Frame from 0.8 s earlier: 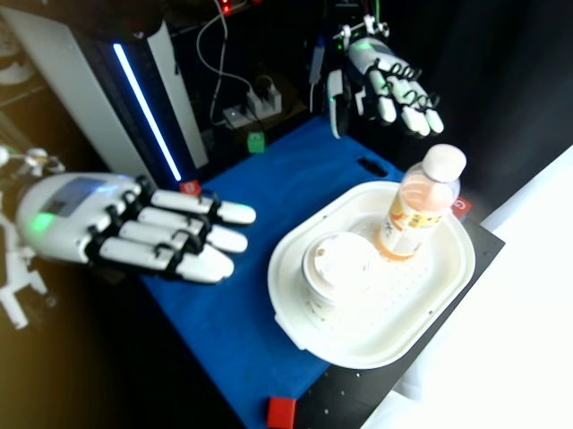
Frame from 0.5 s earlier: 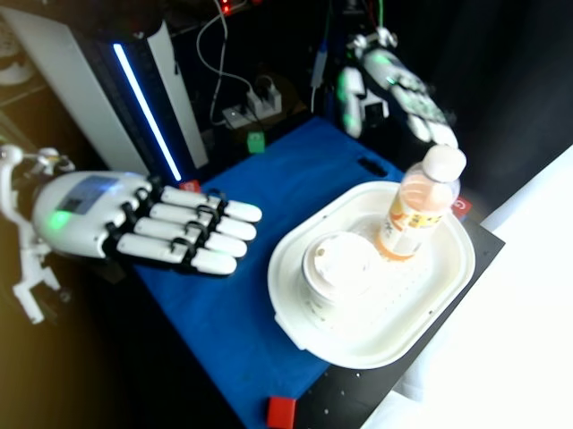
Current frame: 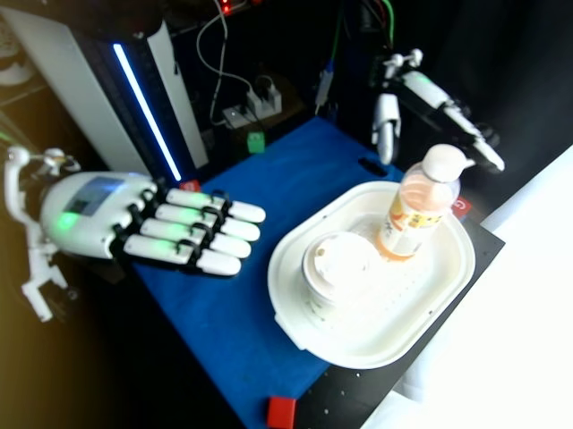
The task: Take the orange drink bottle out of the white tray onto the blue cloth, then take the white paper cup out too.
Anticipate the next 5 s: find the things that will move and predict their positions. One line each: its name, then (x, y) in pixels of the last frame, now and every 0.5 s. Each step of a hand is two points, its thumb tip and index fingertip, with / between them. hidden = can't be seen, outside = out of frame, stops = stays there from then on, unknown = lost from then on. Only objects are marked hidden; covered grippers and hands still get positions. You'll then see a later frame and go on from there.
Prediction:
orange drink bottle: (419, 205) (418, 211) (412, 208) (364, 158) (317, 107) (304, 128) (310, 142) stops
white perforated tray: (371, 274) (371, 274) (371, 274) (371, 274) (371, 274) (377, 279) (387, 285) stops
left robot hand: (184, 219)/(263, 214) (188, 218)/(266, 214) (190, 217)/(268, 213) (189, 219)/(267, 215) (189, 221)/(266, 218) (190, 222)/(267, 220) (189, 221)/(266, 218) (229, 215)/(312, 207) (306, 224)/(400, 216) (327, 249)/(422, 256) (319, 253)/(407, 263)
right robot hand: (386, 162)/(471, 164) (375, 206)/(495, 229) (371, 219)/(428, 239) (340, 170)/(383, 191) (309, 121)/(338, 143) (305, 130)/(327, 162) (314, 114)/(358, 149) (323, 92)/(393, 110) (336, 95)/(419, 93) stops

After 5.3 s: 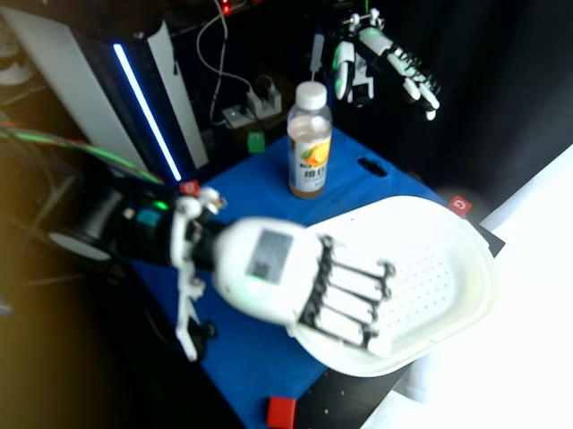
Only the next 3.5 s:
white paper cup: hidden (298, 216) (249, 193) (250, 209) (284, 209) (292, 210) stops
left robot hand: (313, 250)/(397, 257) (266, 194)/(341, 182) (223, 182)/(284, 172) (218, 197)/(286, 191) (209, 197)/(288, 182) (204, 192)/(282, 174) (165, 162)/(250, 124) (135, 146)/(221, 92)
right robot hand: (339, 97)/(417, 97) (340, 97)/(420, 95) (342, 97)/(423, 93) (347, 96)/(426, 91) (346, 94)/(426, 90) (346, 92)/(428, 88) (351, 87)/(432, 72) (356, 78)/(442, 48)

